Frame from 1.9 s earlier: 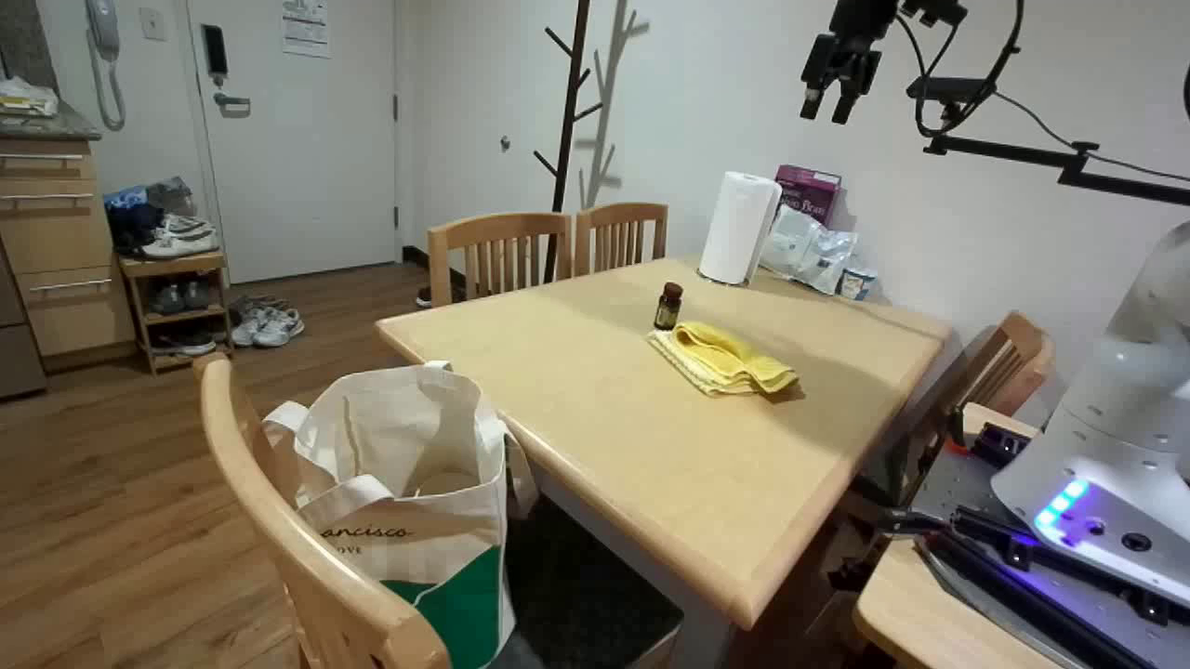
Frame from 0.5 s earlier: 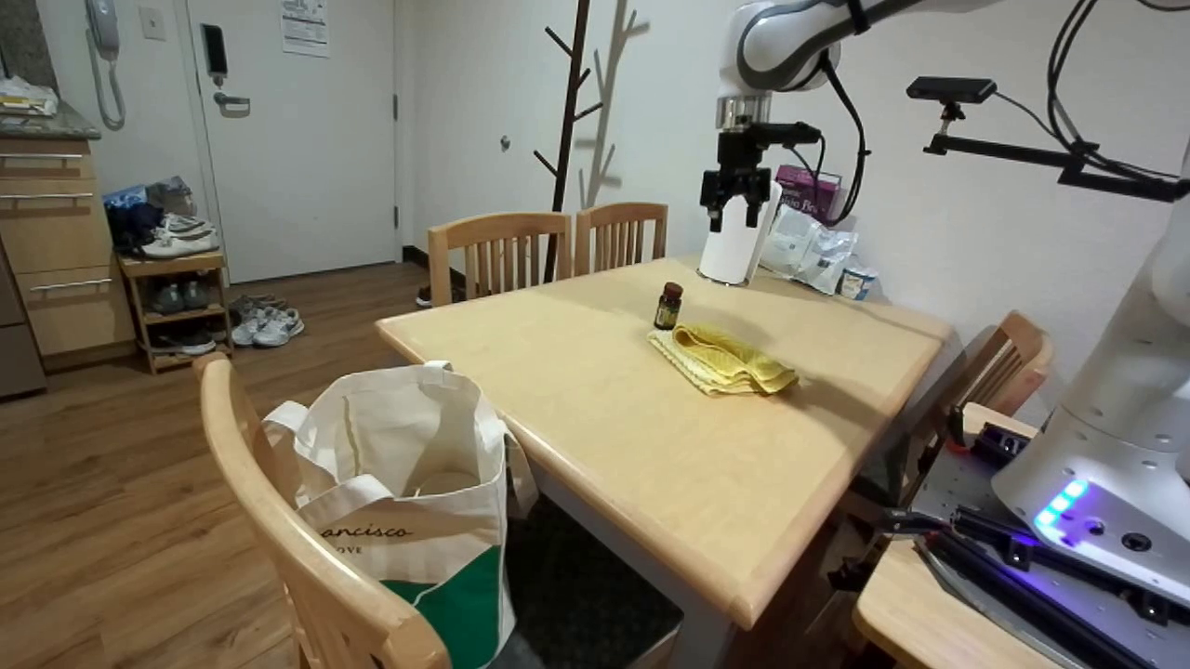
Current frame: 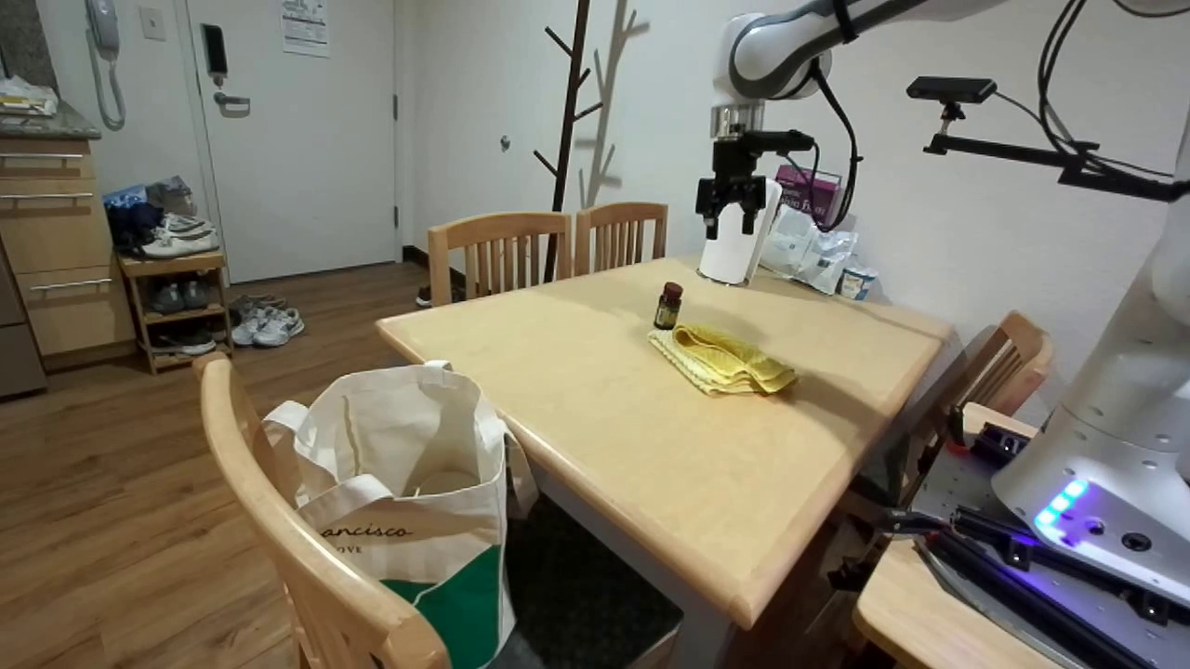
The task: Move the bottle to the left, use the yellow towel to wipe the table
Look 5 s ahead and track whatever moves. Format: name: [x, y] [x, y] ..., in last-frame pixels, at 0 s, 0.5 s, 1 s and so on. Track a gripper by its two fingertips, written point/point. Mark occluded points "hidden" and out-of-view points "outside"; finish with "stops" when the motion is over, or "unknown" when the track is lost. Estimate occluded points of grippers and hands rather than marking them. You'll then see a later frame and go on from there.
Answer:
gripper: [746, 235]/[713, 240] [724, 261]/[689, 266] [714, 267]/[680, 271] [712, 272]/[681, 278] [709, 271]/[680, 278] [693, 295]/[664, 302] stops

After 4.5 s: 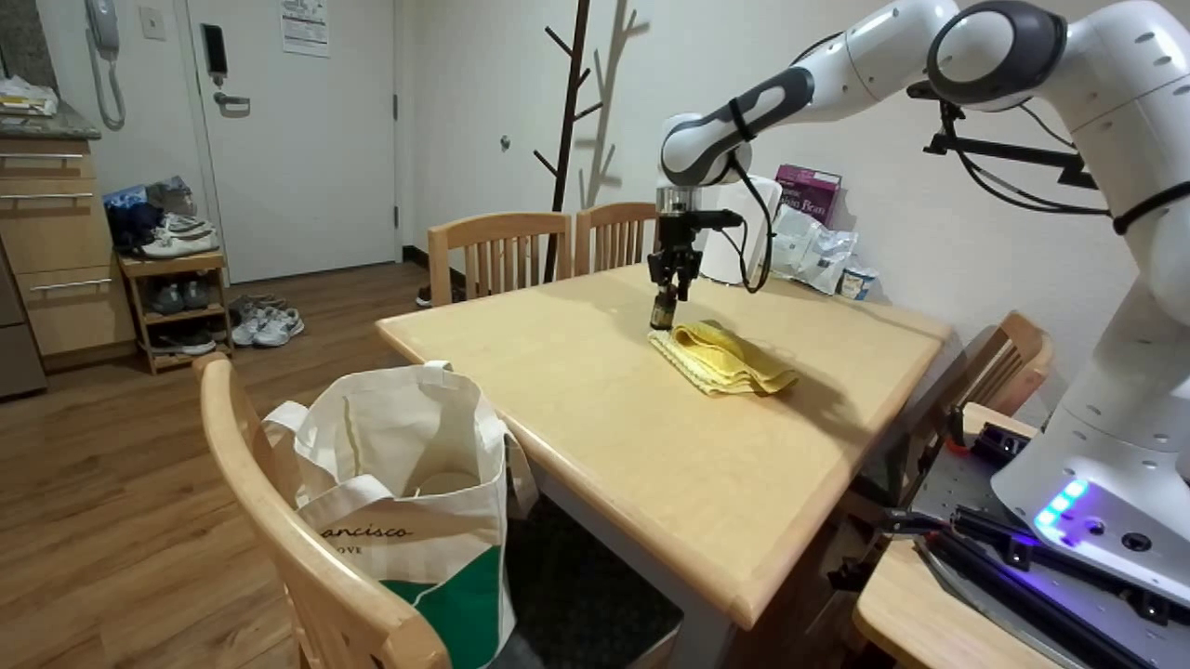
small brown bottle: [664, 308] [664, 308] [664, 307] [663, 307] [662, 307] [660, 293] [660, 282] [662, 301] stops
gripper: [683, 300]/[666, 304] [687, 296]/[660, 301] [685, 297]/[661, 301] [683, 291]/[664, 294] [679, 292]/[667, 293] [678, 278]/[665, 279] [678, 267]/[665, 268] [679, 286]/[667, 288] [675, 301]/[671, 301] [678, 297]/[668, 299] [674, 286]/[650, 288]

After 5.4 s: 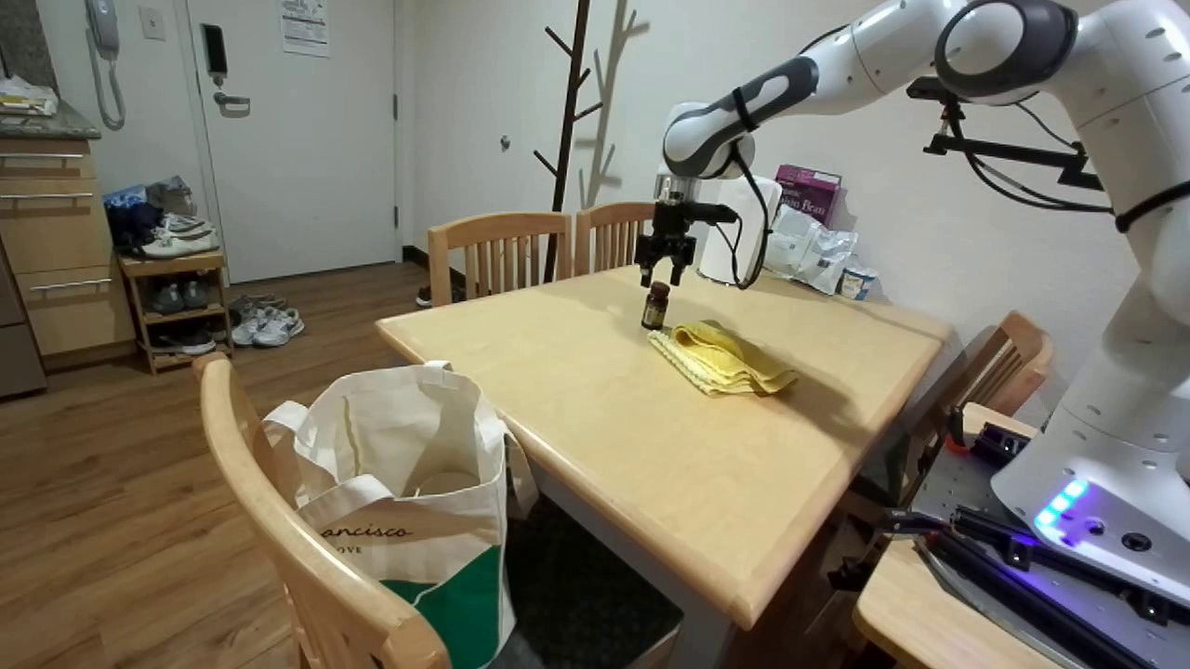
small brown bottle: [656, 307] [654, 307] [653, 307] [655, 288] [669, 284] [688, 281] [702, 280] [695, 289] [670, 298] [646, 295] [622, 292]
gripper: [674, 285]/[646, 287] [667, 291]/[653, 292] [667, 291]/[653, 292] [669, 274]/[655, 275] [683, 271]/[669, 272] [703, 255]/[692, 256] [716, 263]/[711, 266] [707, 271]/[704, 274] [685, 282]/[690, 286] [672, 278]/[676, 285] [627, 268]/[636, 280]

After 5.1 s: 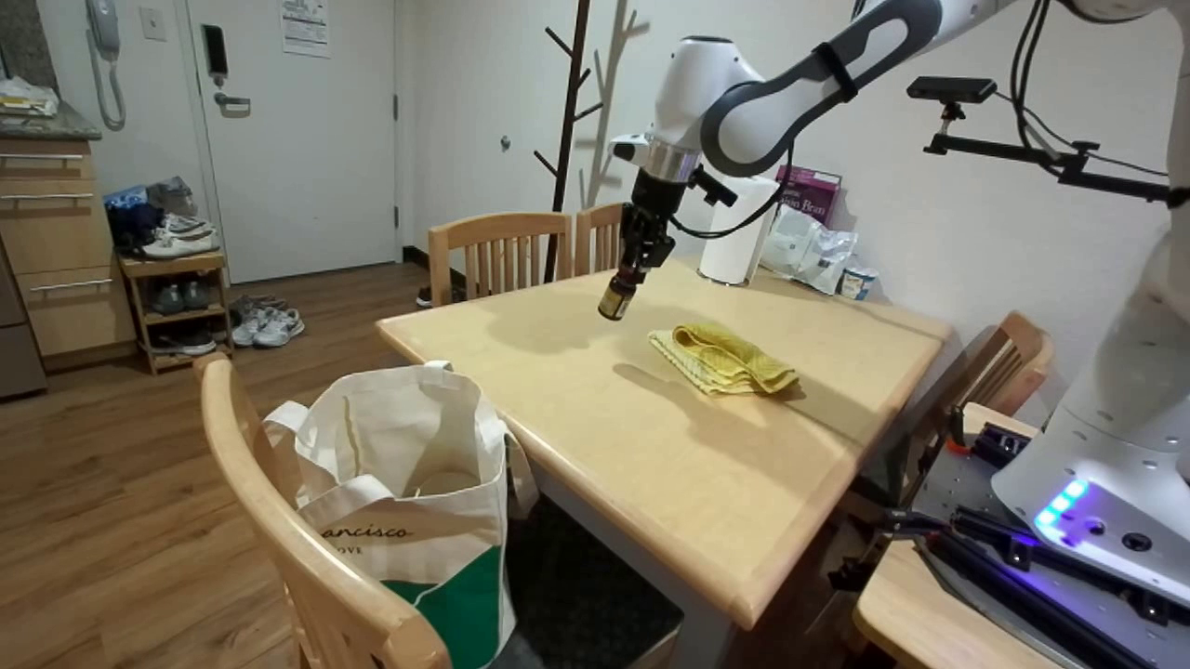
small brown bottle: [619, 294] [617, 303] [612, 329] [617, 347] [623, 365] [625, 375] stops
gripper: [626, 269]/[636, 281] [623, 277]/[634, 290] [610, 302]/[630, 311] [606, 315]/[630, 321] [612, 338]/[637, 344] [618, 350]/[648, 355] [603, 322]/[655, 336] [614, 276]/[651, 295] [649, 293]/[670, 314] [686, 306]/[692, 326] [723, 327]/[713, 344]

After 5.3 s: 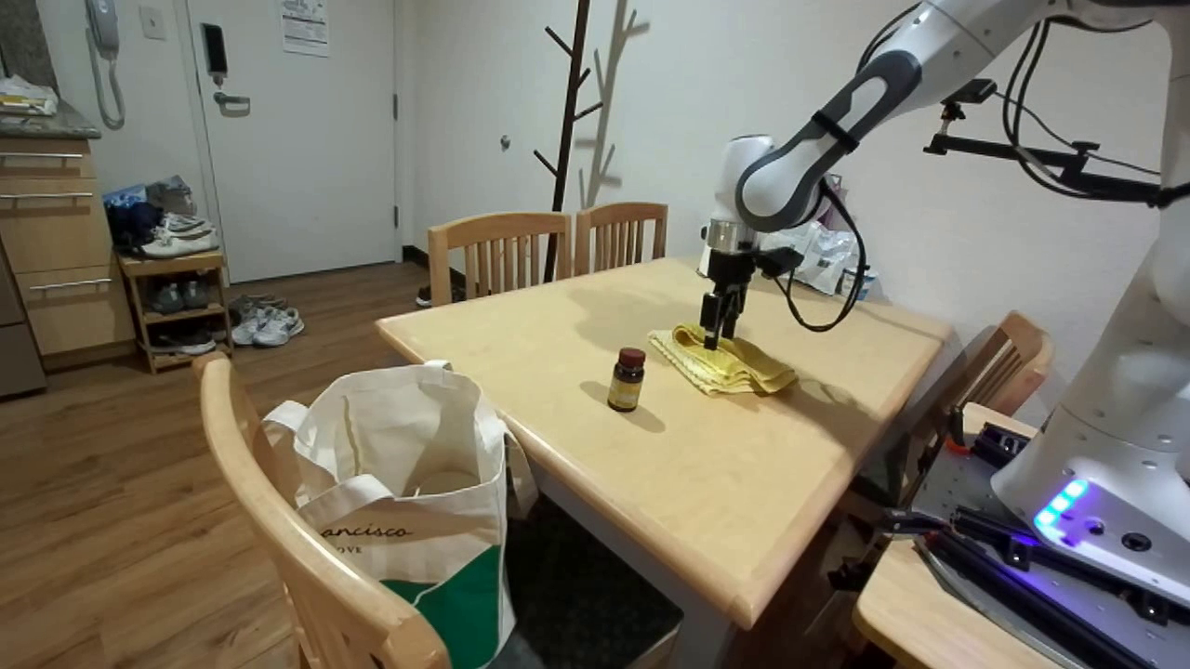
yellow towel: [723, 361] [723, 362] [723, 361] [723, 358] [723, 357] [723, 359] [723, 361] [685, 352] [647, 344] [611, 337] [617, 326]
gripper: [727, 338]/[711, 349] [709, 355]/[697, 358] [700, 354]/[693, 355] [711, 343]/[687, 349] [722, 319]/[688, 331] [736, 327]/[700, 336] [740, 340]/[702, 345] [718, 355]/[695, 357] [689, 344]/[685, 344] [610, 323]/[607, 324] [604, 320]/[601, 321]

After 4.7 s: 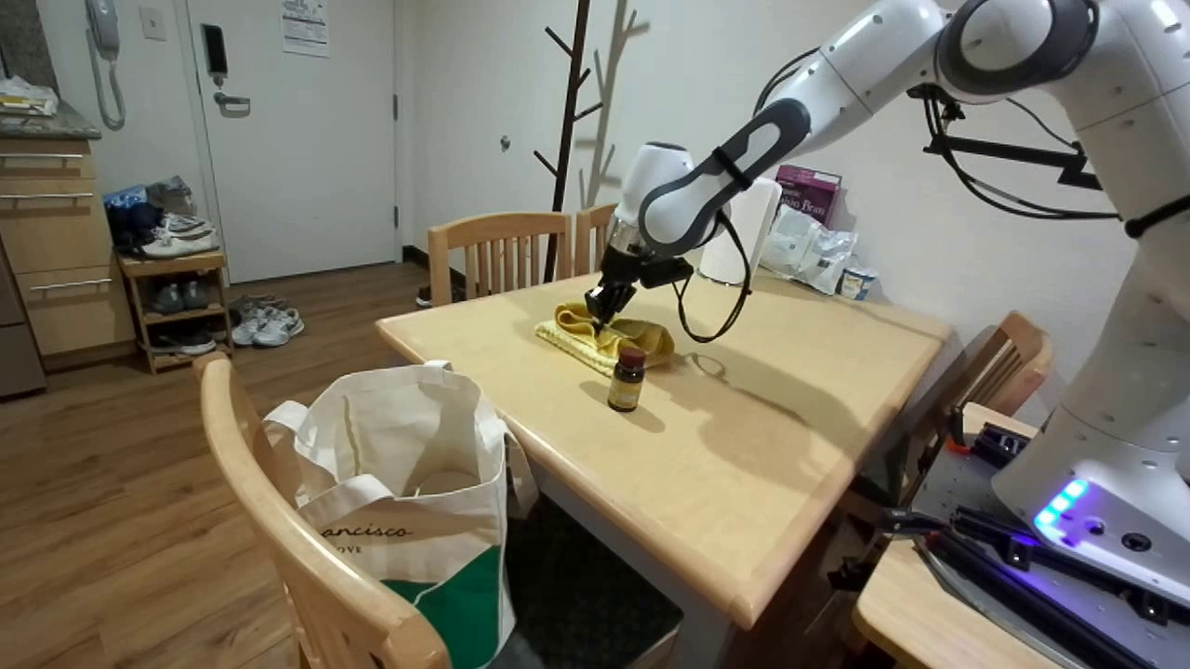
yellow towel: [604, 340] [623, 319] [654, 310] [641, 317] [602, 342] [633, 341] [675, 335] [696, 336] [667, 354] [656, 364] [681, 357]
gripper: [599, 331]/[597, 332] [617, 312]/[615, 313] [649, 306]/[647, 307] [638, 310]/[635, 311] [593, 336]/[591, 337] [613, 334]/[611, 335] [664, 326]/[661, 327] [700, 328]/[697, 329] [654, 343]/[652, 344] [647, 356]/[645, 357] [688, 345]/[685, 346]

